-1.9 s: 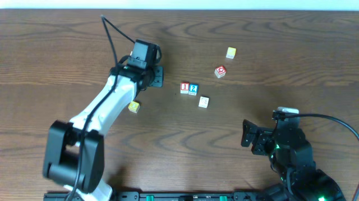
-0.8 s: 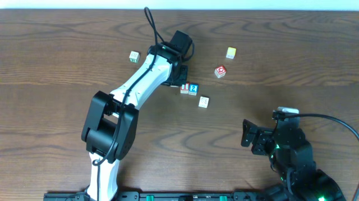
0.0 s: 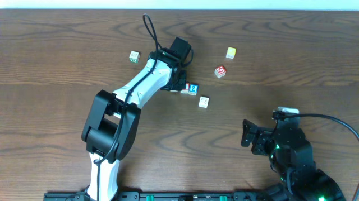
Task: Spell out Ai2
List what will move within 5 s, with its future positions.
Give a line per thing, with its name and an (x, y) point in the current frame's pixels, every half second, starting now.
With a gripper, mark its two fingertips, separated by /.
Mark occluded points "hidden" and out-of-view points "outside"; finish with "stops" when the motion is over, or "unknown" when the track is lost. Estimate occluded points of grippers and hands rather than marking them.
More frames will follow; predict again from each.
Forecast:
robot's left gripper: (170, 86)/(177, 86) (171, 86)/(178, 86) (170, 86)/(179, 86) (175, 79)/(177, 79) (183, 70)/(184, 70) (186, 78)/(186, 78) (185, 82)/(185, 82) (185, 82)/(185, 82) (186, 78)/(186, 78) (193, 77)/(193, 77) (194, 84)/(194, 84)

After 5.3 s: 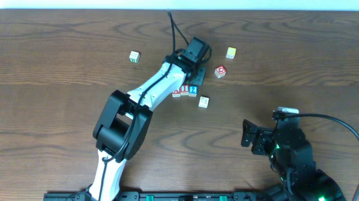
robot's left gripper: (194, 75)/(194, 75) (175, 64)/(176, 65) (132, 63)/(166, 72) (109, 85)/(145, 94) (70, 106)/(112, 114) (21, 153)/(67, 144) (58, 145)/(92, 136) (76, 132)/(105, 124) (77, 128)/(106, 122) stops
robot's right gripper: (244, 121)/(275, 124) (244, 121)/(275, 124) (244, 121)/(275, 124) (244, 121)/(275, 124) (244, 121)/(275, 124) (244, 121)/(275, 124) (244, 121)/(275, 125) (244, 121)/(275, 125) (244, 121)/(275, 125) (244, 121)/(275, 125) (262, 126)/(295, 130)

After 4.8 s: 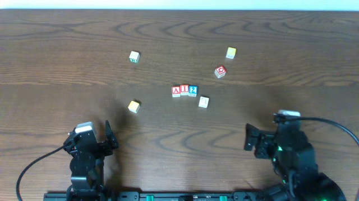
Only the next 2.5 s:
robot's right gripper: (247, 125)/(278, 127) (268, 134)/(302, 137) (256, 142)/(286, 143) (252, 142)/(281, 143) stops

